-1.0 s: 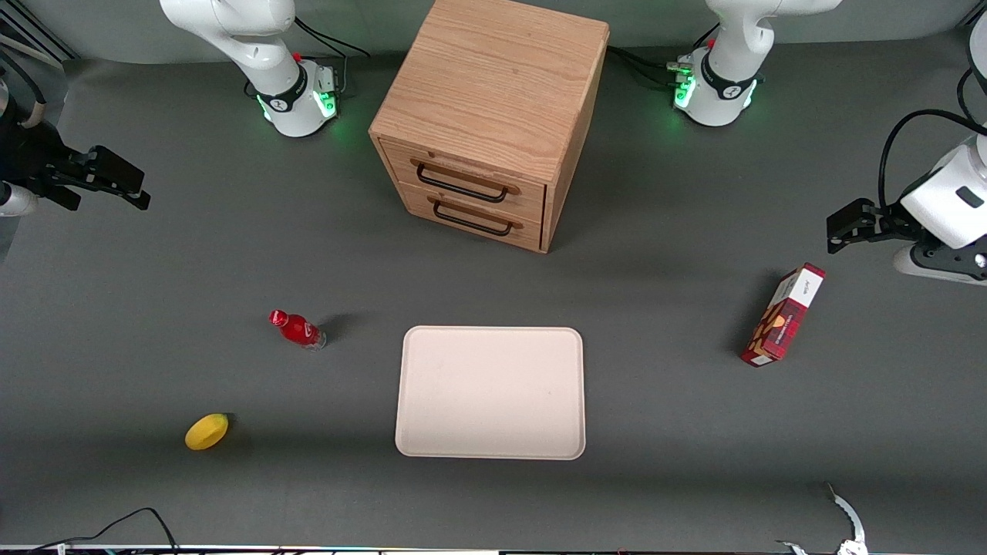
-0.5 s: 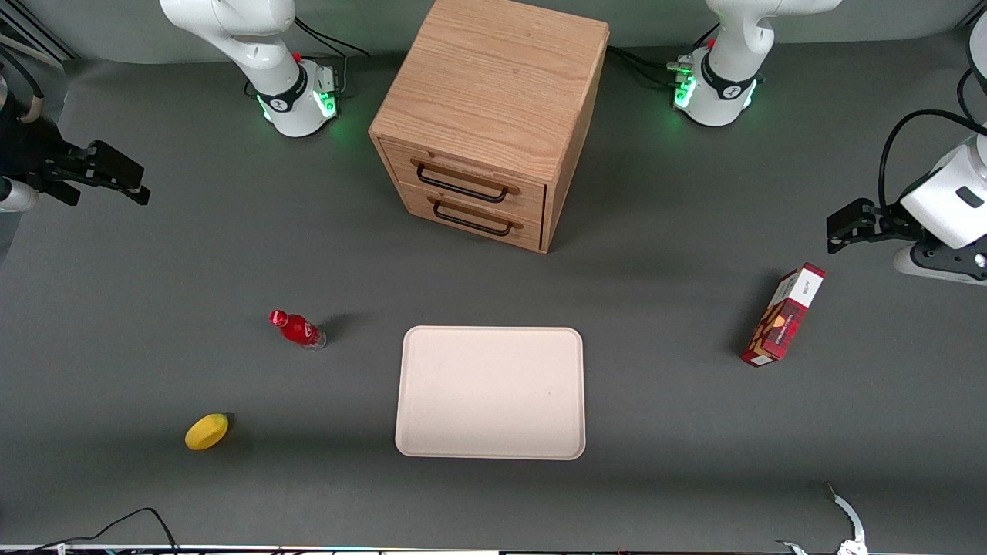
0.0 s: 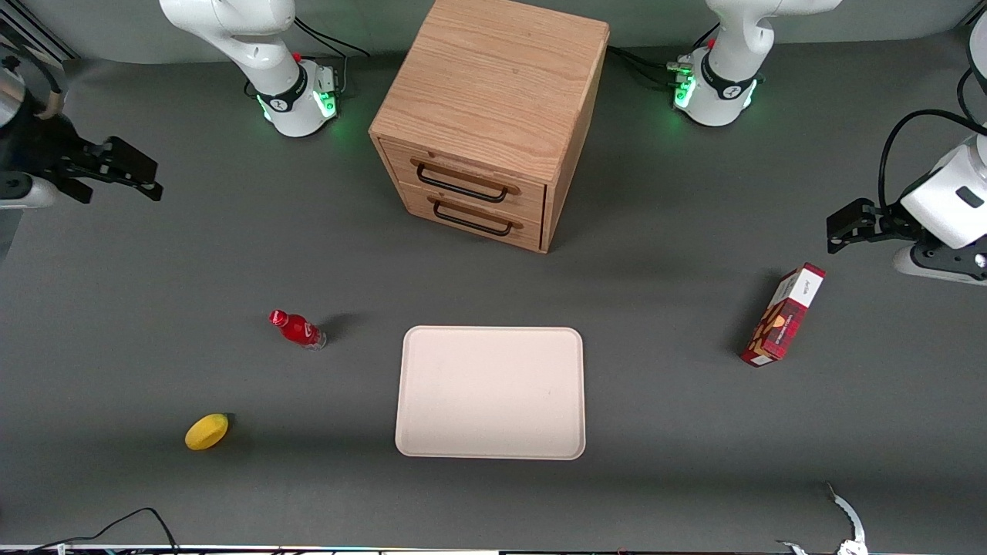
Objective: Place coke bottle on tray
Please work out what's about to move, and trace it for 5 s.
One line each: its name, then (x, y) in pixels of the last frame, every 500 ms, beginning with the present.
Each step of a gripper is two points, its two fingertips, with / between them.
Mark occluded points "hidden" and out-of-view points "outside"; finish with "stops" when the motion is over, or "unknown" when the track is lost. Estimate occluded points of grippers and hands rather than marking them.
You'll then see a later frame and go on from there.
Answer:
red coke bottle: (299, 328) (299, 328) (299, 328) (299, 328) (299, 328) (299, 328) (299, 328) (299, 328) (289, 326) (289, 333) (335, 364)
gripper: (94, 198)/(159, 196) (215, 276)/(268, 277) (258, 314)/(303, 317) (261, 314)/(305, 316) (264, 319)/(302, 319) (264, 320)/(296, 320) (265, 322)/(294, 323) (272, 323)/(292, 323) (270, 324)/(285, 324) (244, 305)/(263, 306) (343, 361)/(360, 364)

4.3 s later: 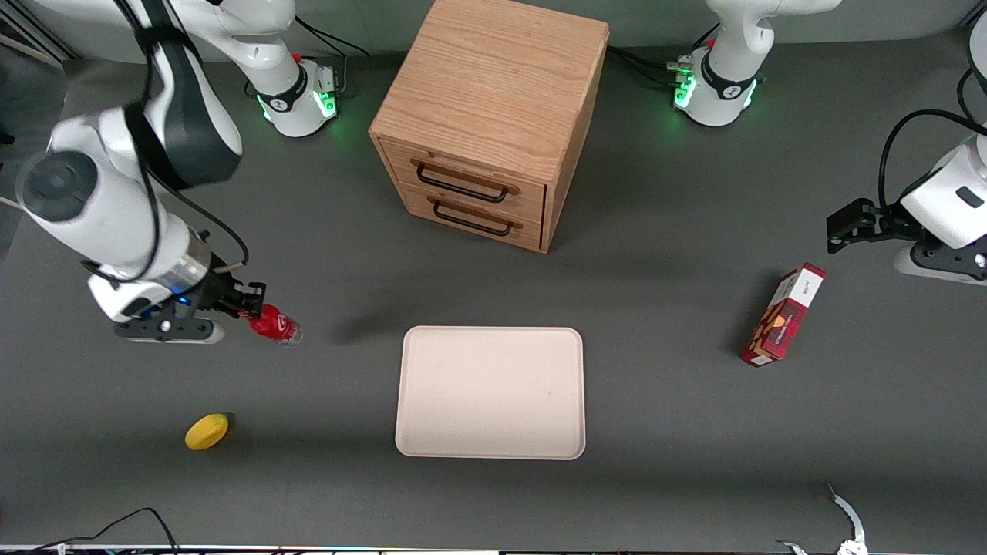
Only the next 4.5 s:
red coke bottle: (271, 322) (318, 353) (365, 383) (409, 412) stops
gripper: (240, 313)/(258, 314) (309, 324)/(327, 326) (372, 398)/(387, 402) (384, 402)/(399, 407) (387, 401)/(402, 406) (379, 398)/(409, 408) (361, 384)/(408, 398) (240, 243)/(305, 250) (97, 171)/(161, 174) (132, 188)/(189, 189)

